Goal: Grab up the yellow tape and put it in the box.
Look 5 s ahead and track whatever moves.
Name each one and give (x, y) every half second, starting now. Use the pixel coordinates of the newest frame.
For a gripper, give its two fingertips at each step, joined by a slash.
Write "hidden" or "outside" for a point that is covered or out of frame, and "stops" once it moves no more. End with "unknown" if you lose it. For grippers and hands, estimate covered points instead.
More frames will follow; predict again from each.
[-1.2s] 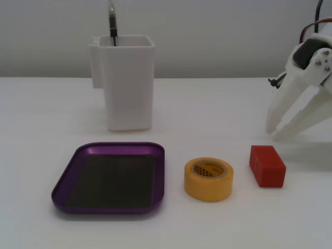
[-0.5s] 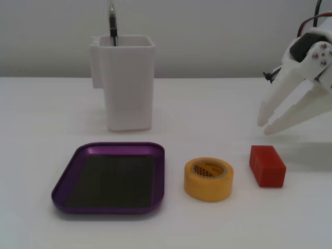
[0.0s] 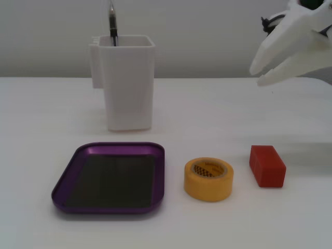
yellow tape roll: (209, 179) (209, 179) (209, 179) (205, 166) (188, 101) (159, 81) (120, 128) (119, 163) stops
white robot gripper: (252, 73)/(259, 84) (237, 111)/(250, 118) (223, 149)/(241, 151) (208, 167)/(230, 168) (193, 101)/(210, 115) (166, 81)/(179, 101) (129, 126)/(143, 140) (131, 154)/(146, 157) outside outside outside

